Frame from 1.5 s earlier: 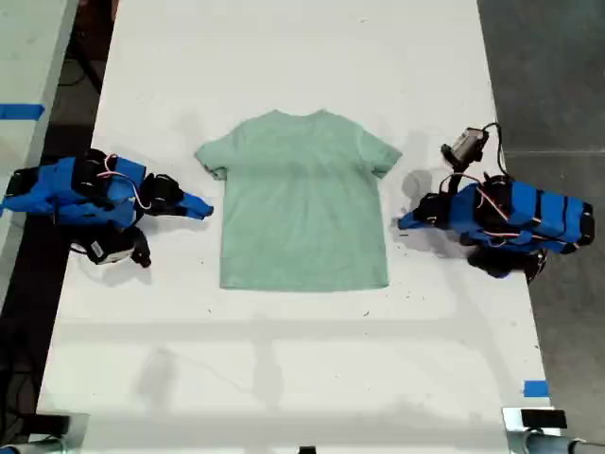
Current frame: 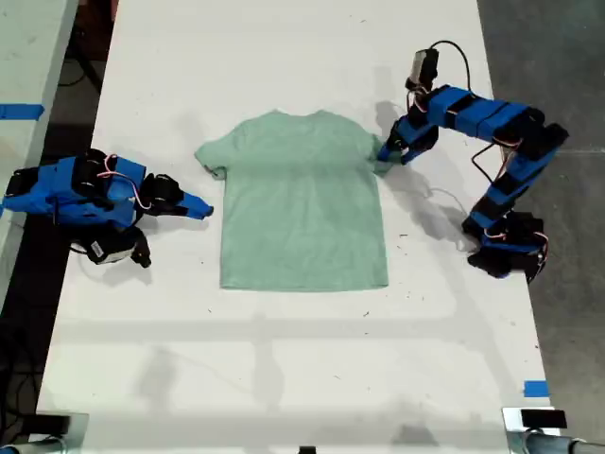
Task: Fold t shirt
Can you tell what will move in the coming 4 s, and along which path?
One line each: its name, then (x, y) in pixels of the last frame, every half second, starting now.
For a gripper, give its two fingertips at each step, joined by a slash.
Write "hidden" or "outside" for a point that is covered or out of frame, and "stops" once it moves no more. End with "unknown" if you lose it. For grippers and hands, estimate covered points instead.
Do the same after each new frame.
robot's right gripper: (402, 154)/(417, 157) (398, 137)/(400, 138) (329, 162)/(333, 162) (343, 158)/(360, 158) (398, 214)/(399, 214) (402, 216)/(404, 217) stops

